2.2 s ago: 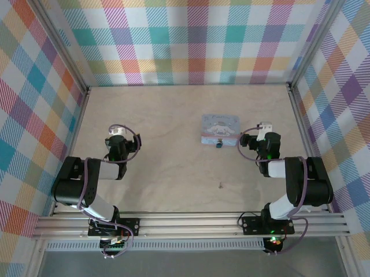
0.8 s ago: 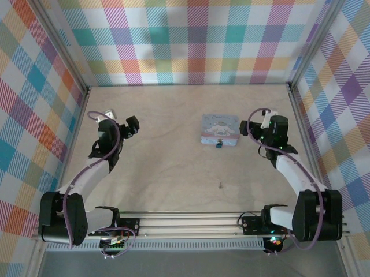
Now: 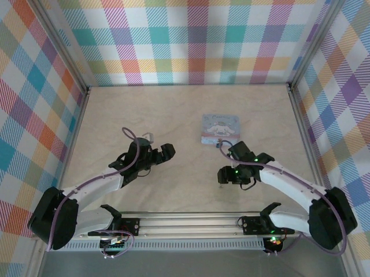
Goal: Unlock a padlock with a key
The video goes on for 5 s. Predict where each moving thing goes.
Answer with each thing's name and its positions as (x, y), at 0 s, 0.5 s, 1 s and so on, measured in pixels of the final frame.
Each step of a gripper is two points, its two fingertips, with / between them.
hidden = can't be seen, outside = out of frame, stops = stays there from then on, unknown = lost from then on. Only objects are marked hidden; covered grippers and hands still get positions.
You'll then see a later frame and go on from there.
small silver key: (220, 185) hidden hidden hidden hidden hidden hidden (199, 152) (189, 149) stops
robot's left gripper: (157, 151)/(173, 147) (159, 152)/(175, 147) (158, 152)/(174, 147) (158, 152)/(174, 147) (158, 152)/(174, 148) (158, 151)/(173, 145) (170, 150)/(178, 136) (184, 147)/(183, 131) (190, 148)/(188, 132) (191, 146)/(189, 134) (191, 145)/(190, 136)
robot's right gripper: (220, 177)/(232, 177) (215, 181)/(223, 180) (217, 183)/(223, 183) (218, 184)/(223, 183) (220, 184)/(221, 183) (221, 183)/(221, 183) (215, 167)/(215, 167) (200, 144)/(200, 144) (189, 140)/(190, 140) (187, 141)/(187, 141) (188, 142)/(188, 142)

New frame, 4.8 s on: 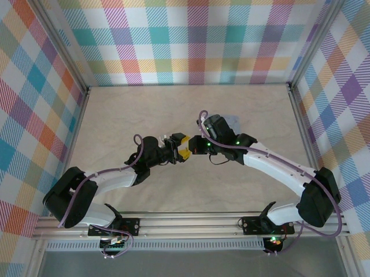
small silver key: (187, 149) (188, 149) hidden hidden hidden hidden (187, 138) stops
robot's left gripper: (191, 145)/(190, 135) (191, 144)/(190, 137) (191, 143)/(190, 138) (190, 142)/(190, 139) (190, 142)/(190, 141) (190, 140)/(190, 140) (185, 124)/(185, 124) (190, 125)/(190, 125) stops
robot's right gripper: (188, 142)/(188, 142) (189, 142)/(189, 142) (190, 143)/(190, 143) (191, 142)/(191, 142) (192, 141)/(192, 141) (192, 144)/(198, 144) (199, 143)/(205, 142) (193, 138)/(196, 136) (191, 140)/(192, 138) stops

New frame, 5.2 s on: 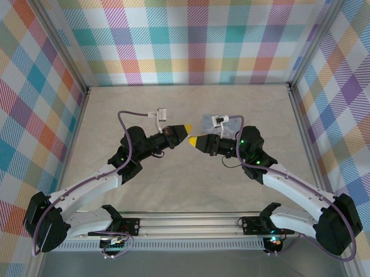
small silver key: (190, 137) (190, 137) (190, 137) (194, 139) (223, 149) (233, 155) (238, 158) (242, 162) (239, 160) (229, 158) (217, 151)
light blue cartoon tin box: (220, 130) (220, 130) (220, 130) (220, 130) (220, 130) (220, 130) (220, 130) (220, 130) (205, 141) (200, 141) (197, 141)
small teal padlock: hidden hidden hidden hidden (219, 144) (219, 144) (218, 144) (218, 145) (200, 156) (192, 154) (189, 153)
robot's left gripper: (190, 123)/(190, 123) (190, 124)/(190, 124) (190, 123)/(190, 123) (185, 125)/(191, 125) (191, 123)/(204, 124) (211, 124)/(226, 128) (217, 129)/(231, 136) (214, 131)/(228, 138) (197, 140)/(212, 147) (188, 137)/(203, 142) (178, 133)/(194, 138)
robot's right gripper: (190, 137)/(191, 136) (189, 136)/(190, 136) (190, 136)/(190, 136) (196, 139)/(196, 139) (225, 151)/(225, 151) (243, 162)/(243, 162) (245, 163)/(245, 163) (245, 163)/(245, 163) (241, 162)/(241, 162) (231, 159)/(231, 159) (218, 151)/(219, 151)

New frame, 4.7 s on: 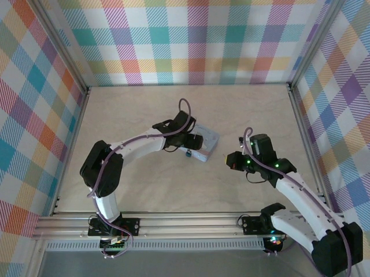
small silver key: (225, 156) (212, 147) (203, 139) (201, 137) stops
robot's left gripper: (184, 134)/(199, 140) (171, 138)/(188, 143) (168, 148)/(185, 153) (176, 151)/(191, 156) (179, 151)/(192, 155) (184, 150)/(194, 154) (188, 150)/(195, 153) (190, 151)/(195, 153) stops
robot's right gripper: (226, 157)/(227, 157) (214, 148)/(214, 148) (202, 138)/(203, 138) stops

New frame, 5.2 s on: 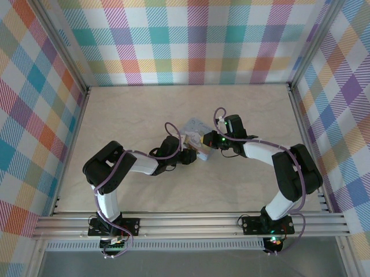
small silver key: (201, 137) (202, 138) (204, 152) (206, 166) (205, 165) (203, 164) (202, 163) (202, 161) (202, 160) stops
robot's right gripper: (201, 138)/(201, 138) (203, 139)/(203, 139) (211, 159)/(211, 159) (207, 165)/(207, 165) (205, 164)/(205, 164) (203, 162)/(203, 162) (203, 162)/(203, 162) (203, 161)/(203, 160) (203, 158)/(204, 158) stops

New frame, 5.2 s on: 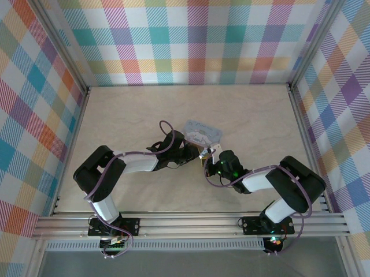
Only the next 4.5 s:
robot's left gripper: (198, 152)/(200, 151) (199, 152)/(201, 151) (198, 150)/(201, 149) (200, 152)/(202, 151) (200, 159)/(208, 155) (188, 158)/(196, 153) (193, 157)/(198, 153) (195, 159)/(199, 155) (198, 157)/(201, 153) (199, 156)/(201, 154)

